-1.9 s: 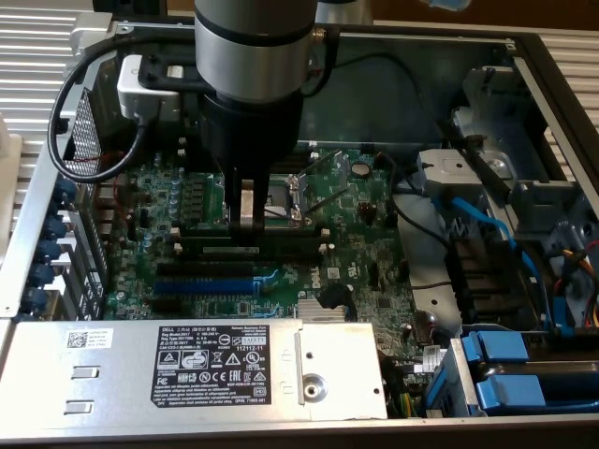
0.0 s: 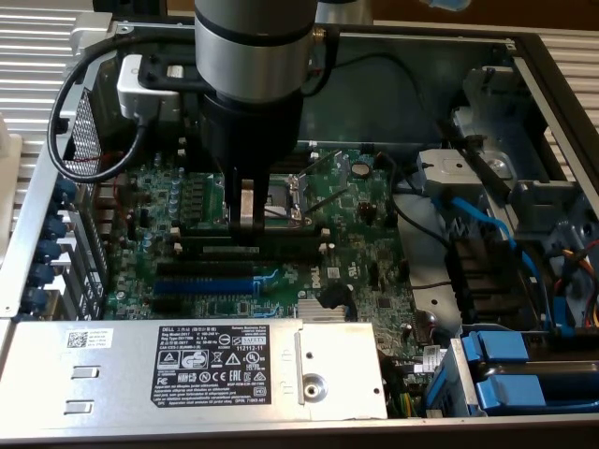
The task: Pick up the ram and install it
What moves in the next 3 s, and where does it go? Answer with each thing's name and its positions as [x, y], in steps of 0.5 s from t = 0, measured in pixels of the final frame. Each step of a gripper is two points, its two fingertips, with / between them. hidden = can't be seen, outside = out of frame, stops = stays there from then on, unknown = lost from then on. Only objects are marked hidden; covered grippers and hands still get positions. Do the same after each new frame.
gripper: [245, 239]/[245, 240] [245, 236]/[245, 236] [245, 231]/[245, 231] [245, 227]/[245, 228] [245, 225]/[245, 225] [245, 222]/[245, 222] [245, 218]/[245, 218]

